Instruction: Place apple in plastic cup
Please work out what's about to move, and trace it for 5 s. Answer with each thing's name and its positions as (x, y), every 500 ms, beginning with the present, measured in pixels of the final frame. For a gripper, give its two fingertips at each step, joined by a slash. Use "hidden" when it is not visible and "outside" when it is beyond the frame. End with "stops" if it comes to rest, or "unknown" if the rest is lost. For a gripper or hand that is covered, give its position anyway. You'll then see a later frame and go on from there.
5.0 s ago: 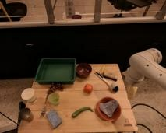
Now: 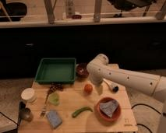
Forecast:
robot's right gripper: (100, 95)/(90, 81) (99, 95)/(88, 82) (98, 94)/(88, 82) stops

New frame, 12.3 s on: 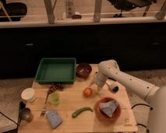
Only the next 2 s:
robot's right gripper: (98, 93)/(90, 87) (96, 91)/(94, 90) (94, 90)/(91, 88) (97, 92)/(90, 87) (99, 94)/(90, 87)

